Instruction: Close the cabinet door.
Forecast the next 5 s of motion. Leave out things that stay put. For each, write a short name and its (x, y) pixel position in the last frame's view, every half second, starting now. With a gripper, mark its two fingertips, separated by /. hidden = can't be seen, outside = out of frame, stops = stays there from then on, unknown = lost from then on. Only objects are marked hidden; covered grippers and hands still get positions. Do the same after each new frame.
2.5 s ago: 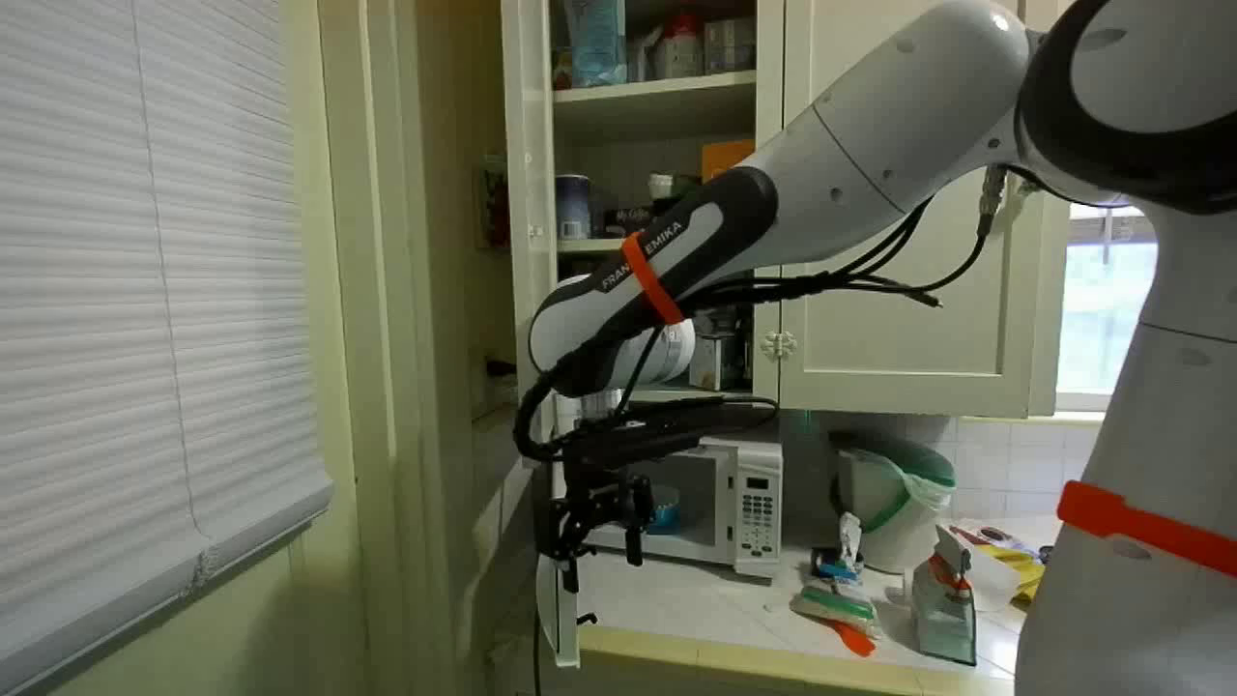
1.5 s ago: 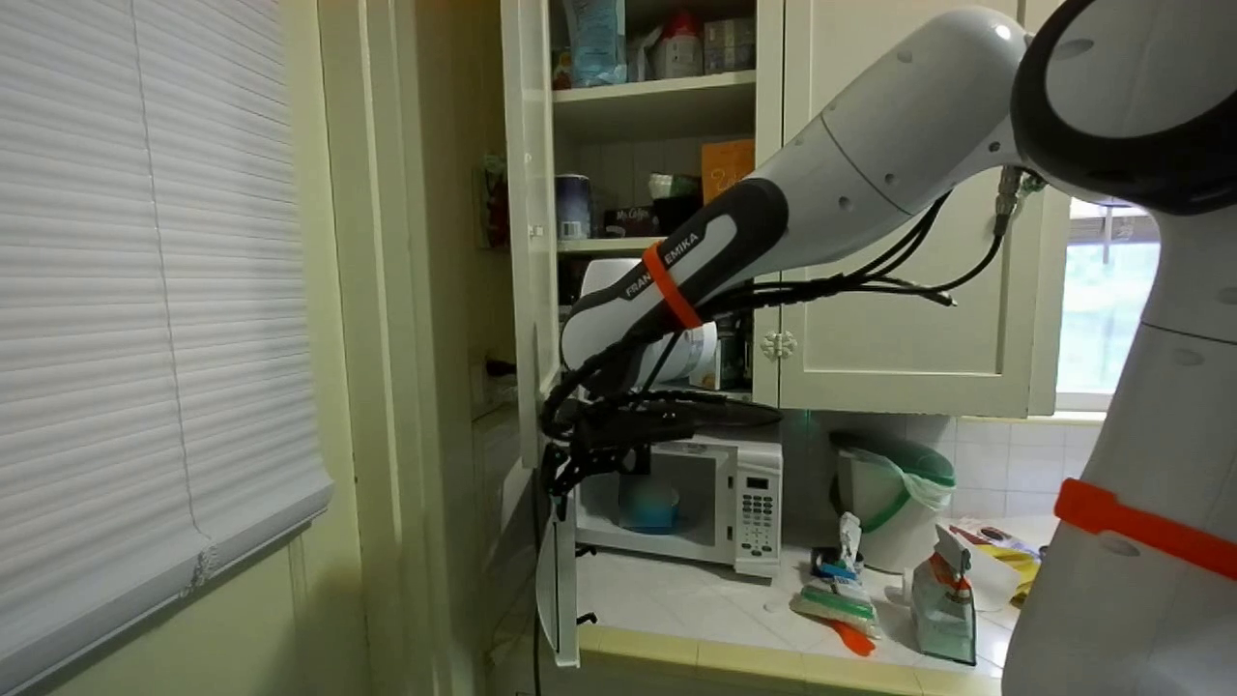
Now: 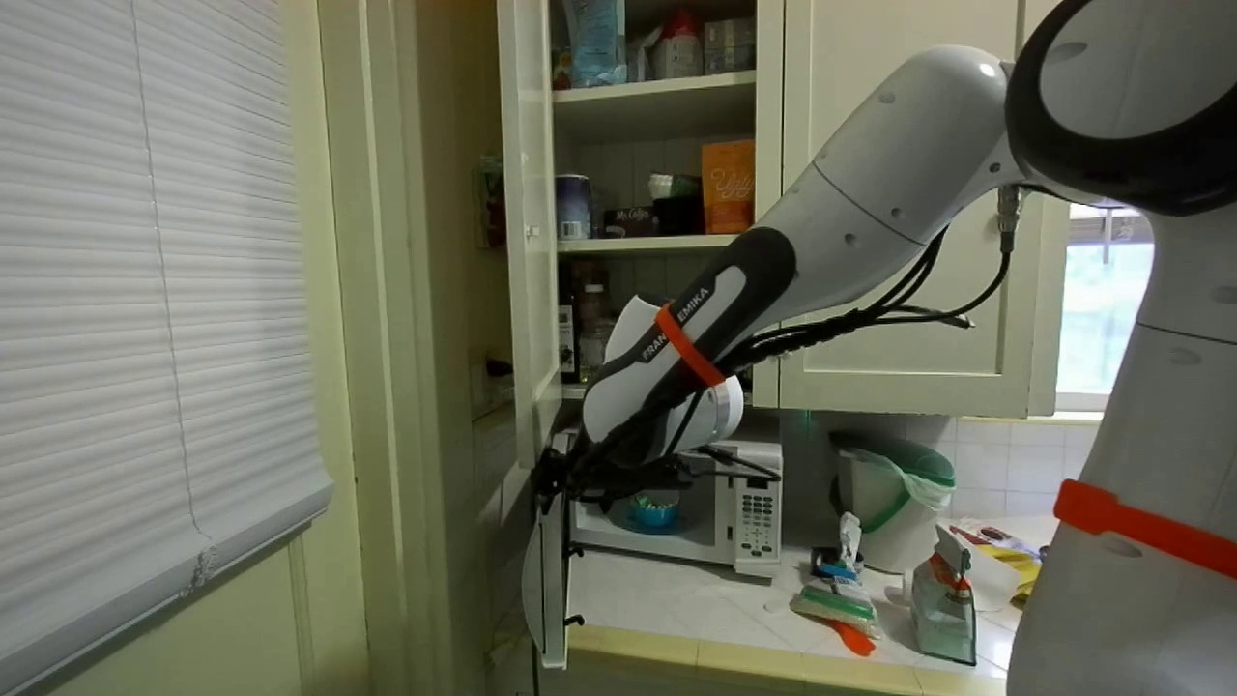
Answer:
gripper: (601, 509)/(545, 511) (596, 516)/(541, 508) (616, 516)/(562, 507) (629, 520)/(575, 510) (654, 552)/(598, 557) (656, 523)/(600, 541) (640, 480)/(582, 504) (639, 448)/(582, 475) (636, 422)/(581, 447) (620, 422)/(566, 446) (602, 424)/(549, 447)

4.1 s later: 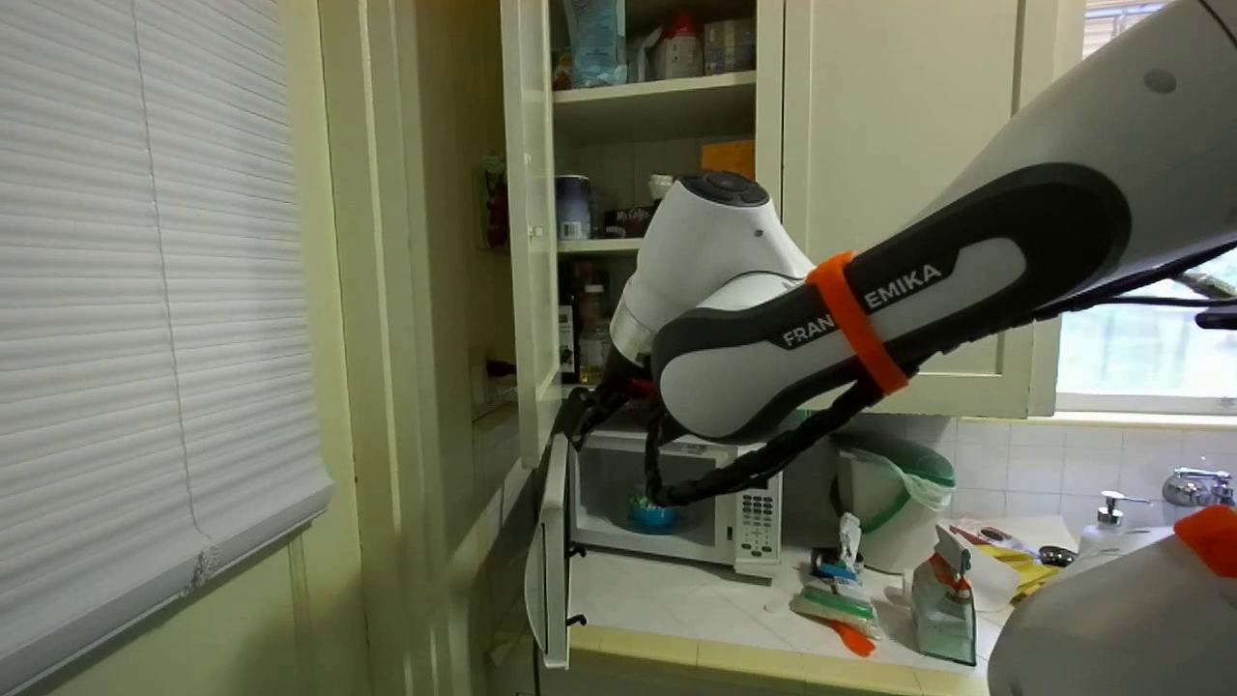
cream cabinet door with green knob: (532, 217) (532, 217) (532, 217) (532, 217) (532, 217) (545, 217) (569, 216) (593, 215) (613, 213) (626, 211) (633, 210)
gripper: (634, 421)/(578, 445) (618, 422)/(563, 445) (600, 425)/(546, 448) (578, 422)/(524, 446) (572, 411)/(516, 430) (595, 416)/(535, 429) (636, 398)/(577, 408) (673, 393)/(615, 401) (710, 379)/(652, 382) (742, 378)/(684, 378) (775, 371)/(715, 369)

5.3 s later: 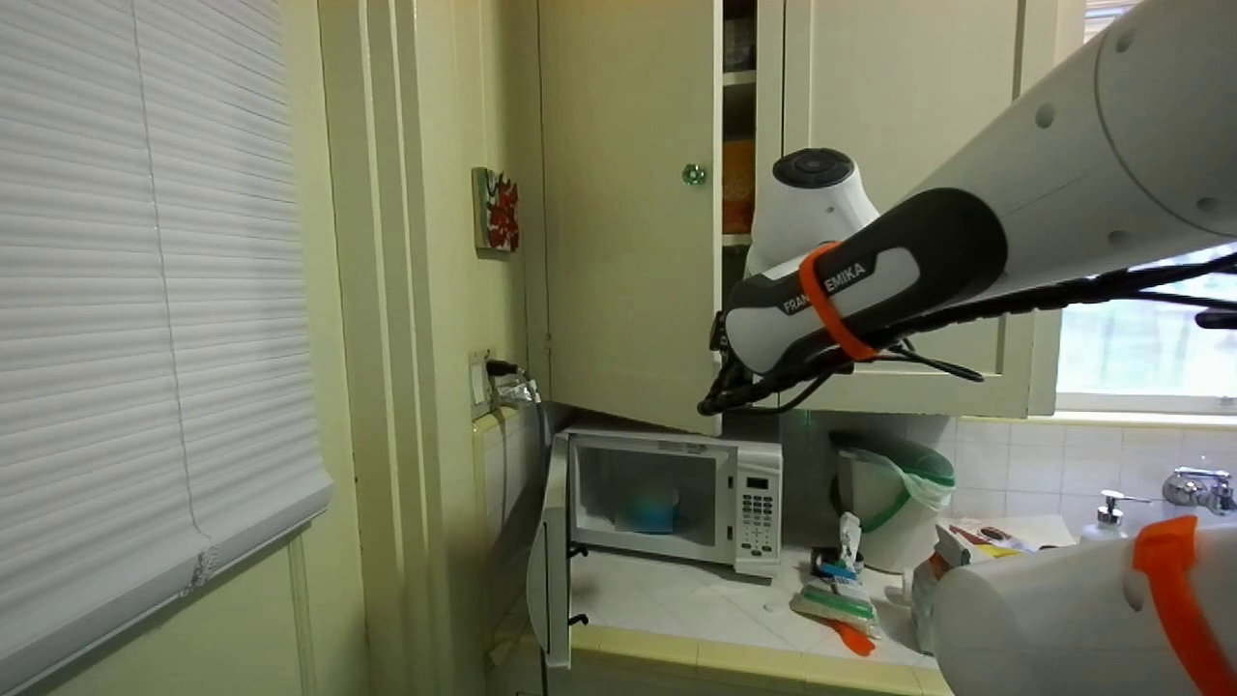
gripper: (790, 366)/(730, 363) (801, 354)/(742, 350) (776, 360)/(717, 358) (751, 366)/(691, 365) (730, 390)/(670, 392) (717, 399)/(658, 404) (719, 374)/(662, 382) (741, 351)/(685, 359) (786, 341)/(730, 348) stops

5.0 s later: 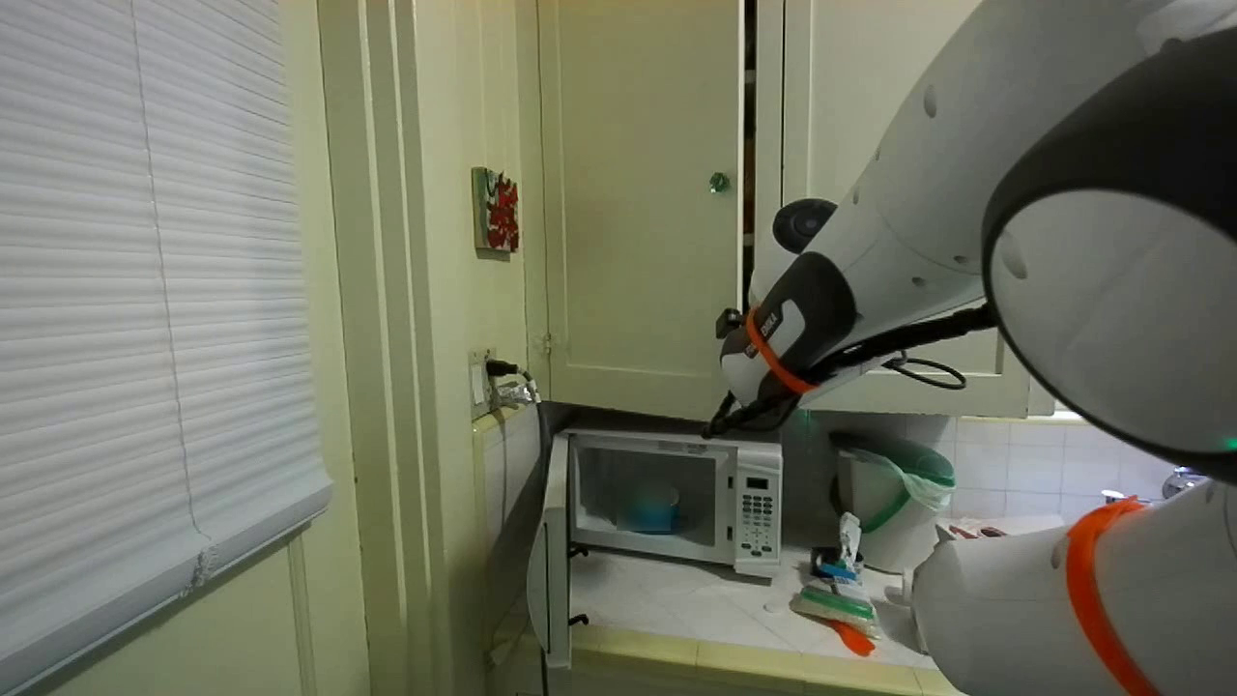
gripper: (794, 342)/(738, 343) (795, 343)/(740, 343) (801, 339)/(748, 336) (803, 338)/(751, 333) (803, 338)/(753, 331) (802, 340)/(751, 331) (802, 356)/(750, 346) (779, 355)/(729, 349) (754, 336)/(734, 334) stops

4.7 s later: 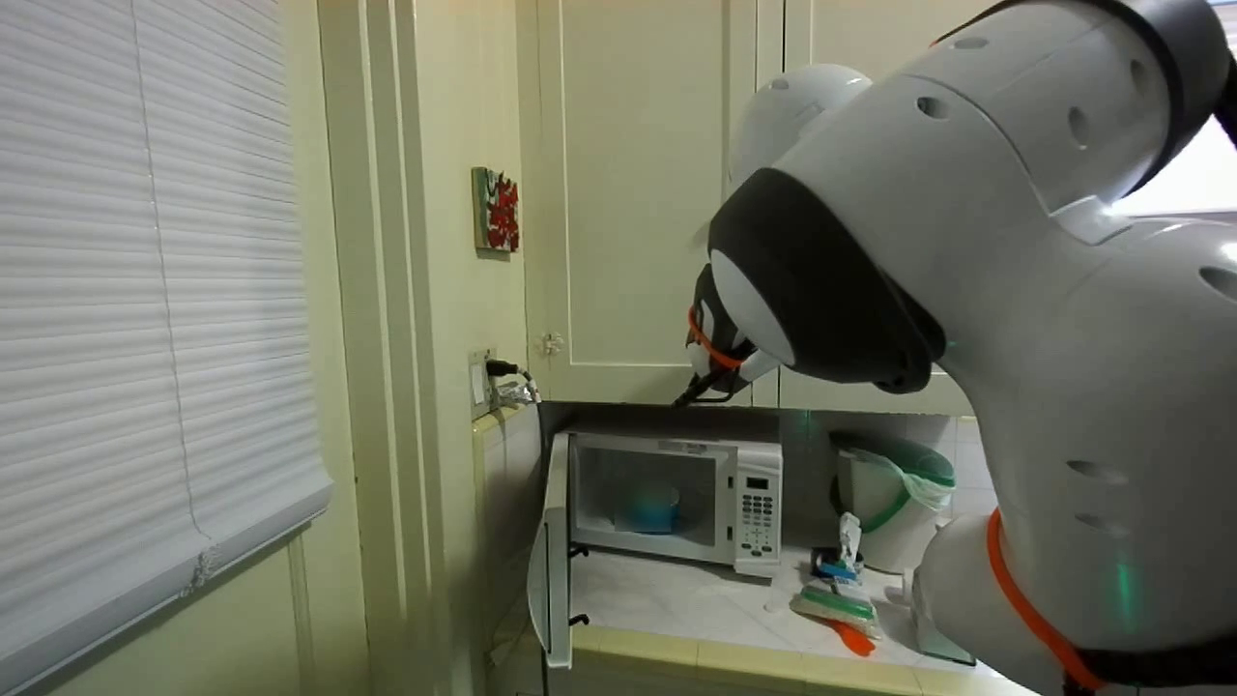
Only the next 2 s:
gripper: (748, 331)/(748, 331) (744, 330)/(743, 330) (719, 332)/(718, 331) (721, 366)/(691, 359) (741, 381)/(684, 376)

